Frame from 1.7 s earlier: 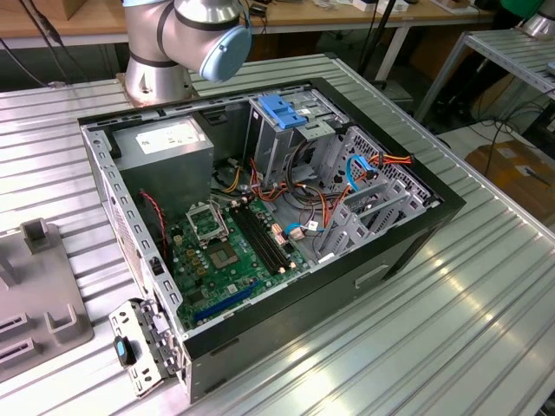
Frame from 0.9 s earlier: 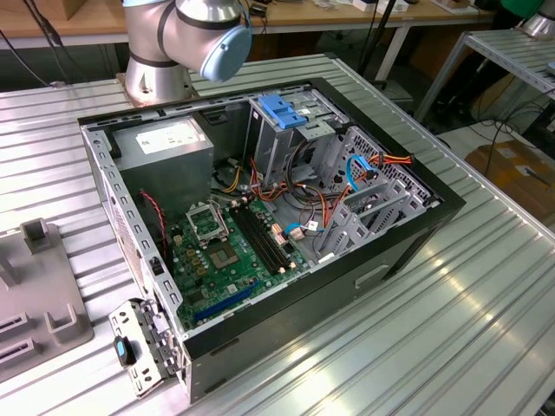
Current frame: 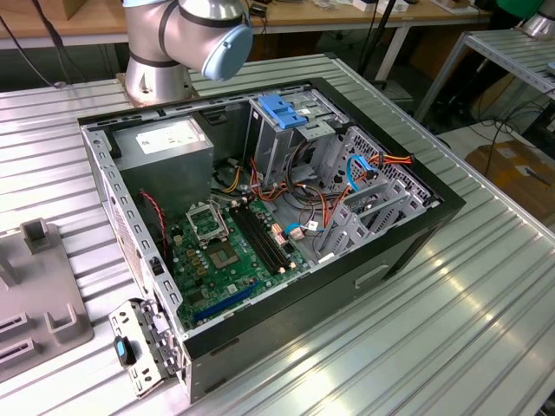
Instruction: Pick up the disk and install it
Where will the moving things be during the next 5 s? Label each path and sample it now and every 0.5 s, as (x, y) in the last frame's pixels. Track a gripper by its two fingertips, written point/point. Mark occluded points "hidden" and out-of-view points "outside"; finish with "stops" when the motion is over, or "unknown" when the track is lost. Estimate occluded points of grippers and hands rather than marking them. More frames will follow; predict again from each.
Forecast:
hard disk in blue caddy: hidden hidden hidden hidden (5, 127) (10, 105) (16, 90) (23, 78) (29, 75) (38, 72) (51, 70)
gripper: outside outside outside outside outside outside outside outside outside (7, 29)/(13, 42) (25, 28)/(31, 41)

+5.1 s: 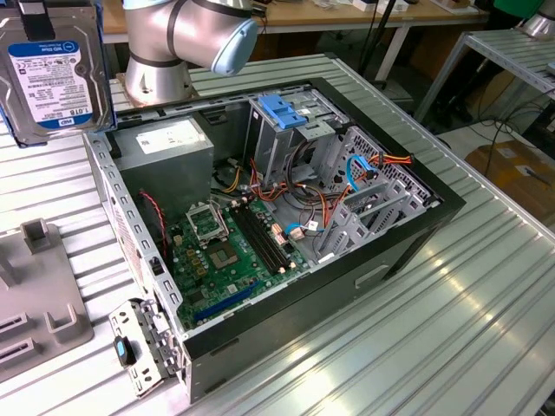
hard disk in blue caddy: (54, 70) (65, 69) (85, 67) (97, 66) (110, 65) (119, 64) (128, 63) (138, 62) (148, 61) (154, 61) (165, 60)
gripper: (29, 27)/(35, 41) (50, 26)/(57, 39) (73, 24)/(81, 37) (84, 24)/(92, 36) (98, 23)/(106, 35) (111, 22)/(119, 34) (121, 21)/(129, 33) (135, 21)/(144, 32) (148, 20)/(157, 31) (150, 20)/(159, 31) (159, 19)/(169, 30)

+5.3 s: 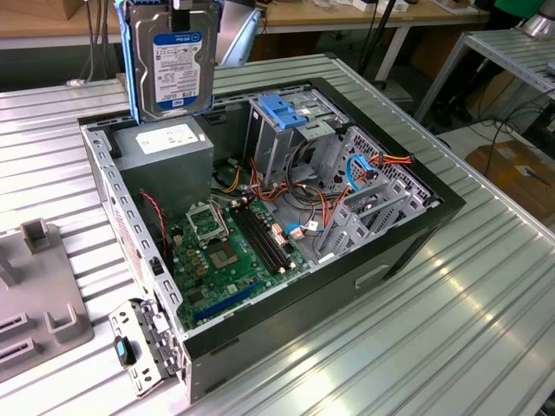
hard disk in blue caddy: (171, 59) (181, 58) (206, 56) (221, 55) (240, 53) (255, 51) (273, 49) (281, 49) (289, 48) (297, 47) (300, 45)
gripper: (167, 19)/(176, 30) (183, 18)/(192, 29) (206, 17)/(216, 27) (224, 16)/(234, 26) (240, 15)/(250, 25) (260, 14)/(271, 23) (278, 13)/(288, 22) (293, 12)/(304, 21) (302, 12)/(313, 20) (303, 12)/(314, 21) (307, 15)/(318, 24)

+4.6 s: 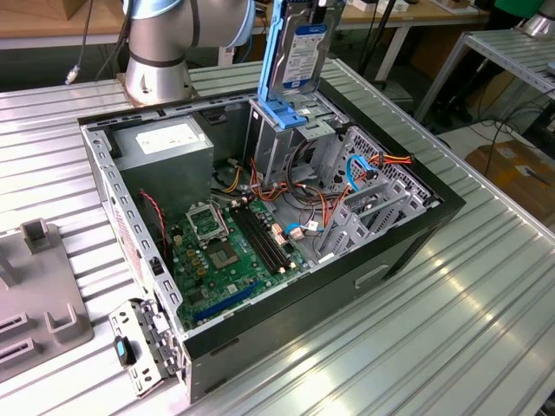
hard disk in blue caddy: (298, 47) (300, 45) (302, 43) (304, 43) (306, 44) (307, 44) (309, 45) (310, 46) (311, 46) stops
gripper: (304, 12)/(315, 21) (307, 15)/(318, 23) (309, 9)/(320, 17) (309, 5)/(321, 14) (310, 6)/(321, 14) (312, 7)/(323, 16) (314, 9)/(325, 18) (316, 10)/(328, 19) (317, 11)/(328, 20) stops

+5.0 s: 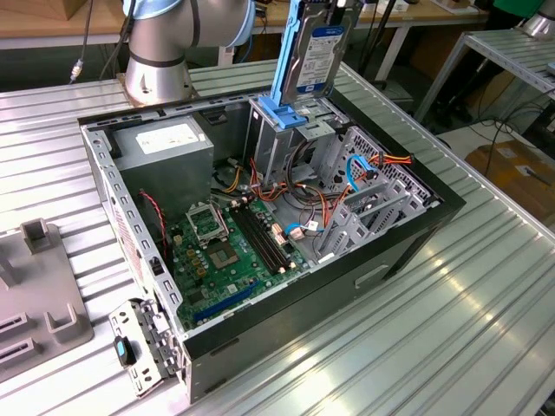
hard disk in blue caddy: (314, 49) (319, 52) (322, 55) (324, 57) (328, 60) (332, 63) (336, 66) (340, 70) (344, 73) (348, 77) (353, 81)
gripper: (320, 13)/(331, 22) (324, 16)/(336, 26) (328, 19)/(340, 28) (330, 21)/(342, 30) (334, 23)/(346, 33) (337, 25)/(349, 35) (343, 30)/(356, 40) (347, 33)/(360, 43) (351, 36)/(365, 47) (357, 40)/(370, 51) (362, 44)/(375, 55)

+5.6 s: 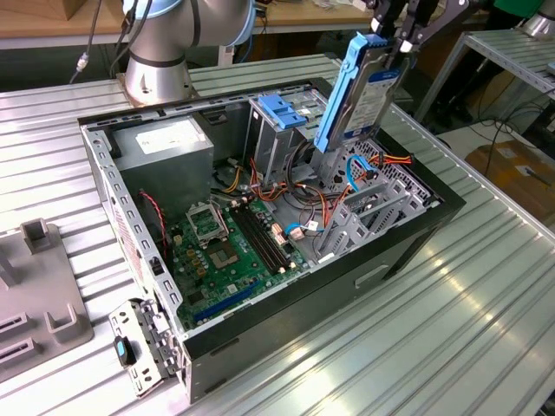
hard disk in blue caddy: (364, 92) (375, 104) (385, 113) (394, 121) (402, 131) (404, 131) (403, 137) (400, 144) (399, 146) (399, 150) (398, 154)
gripper: (377, 55)/(391, 67) (389, 65)/(405, 77) (402, 75)/(419, 87) (412, 82)/(428, 95) (421, 91)/(438, 104) (424, 90)/(441, 104) (422, 98)/(439, 111) (417, 108)/(433, 121) (417, 108)/(433, 122) (418, 111)/(435, 124) (416, 116)/(432, 129)

